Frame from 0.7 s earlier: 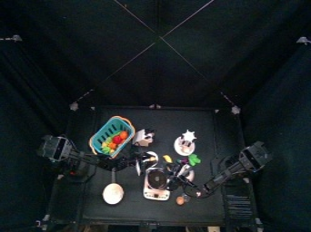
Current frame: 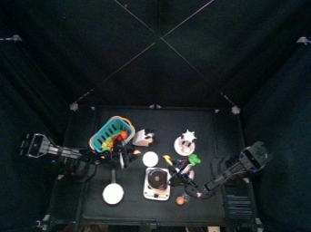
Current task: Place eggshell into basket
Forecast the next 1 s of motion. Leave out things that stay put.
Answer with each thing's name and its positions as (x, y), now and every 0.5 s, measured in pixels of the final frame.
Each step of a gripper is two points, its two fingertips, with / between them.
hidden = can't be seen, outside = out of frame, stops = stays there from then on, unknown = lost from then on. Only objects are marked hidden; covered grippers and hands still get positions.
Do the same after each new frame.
eggshell: (137, 152) (124, 141) (117, 136)
robot's left gripper: (136, 146)/(138, 154) (124, 135)/(127, 143) (118, 132)/(122, 139)
robot's right gripper: (167, 167)/(171, 160) (170, 165)/(175, 159) (173, 167)/(178, 160)

